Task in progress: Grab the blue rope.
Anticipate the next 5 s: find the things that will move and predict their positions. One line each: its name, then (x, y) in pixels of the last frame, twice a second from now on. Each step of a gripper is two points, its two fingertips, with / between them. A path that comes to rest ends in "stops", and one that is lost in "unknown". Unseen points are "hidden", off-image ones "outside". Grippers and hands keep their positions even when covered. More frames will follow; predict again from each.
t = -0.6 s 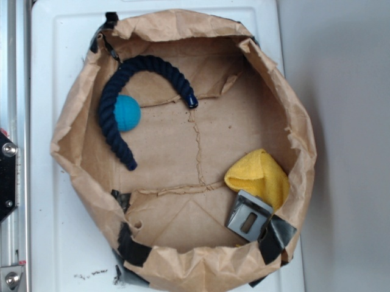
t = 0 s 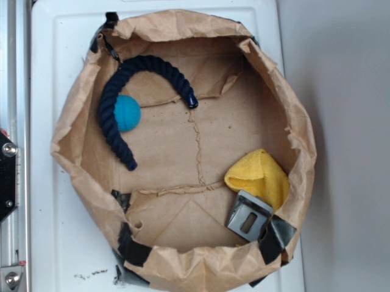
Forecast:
black robot gripper: outside outside outside (116, 129)/(151, 73) (122, 128)/(157, 73) (144, 124)/(176, 73) (171, 122)/(202, 77) (168, 115)/(196, 72) (168, 107)/(192, 67) (171, 107)/(194, 69) (170, 108)/(189, 71)

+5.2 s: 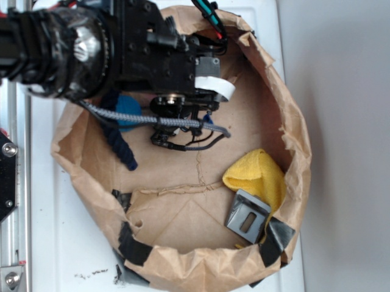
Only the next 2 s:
dark blue rope: (138, 99) (137, 99) (134, 99) (126, 104) (116, 117)
black robot gripper: (170, 108)/(189, 72) (175, 99)/(186, 78) (171, 95)/(179, 82) (149, 100)/(158, 87) (121, 111)/(129, 96)

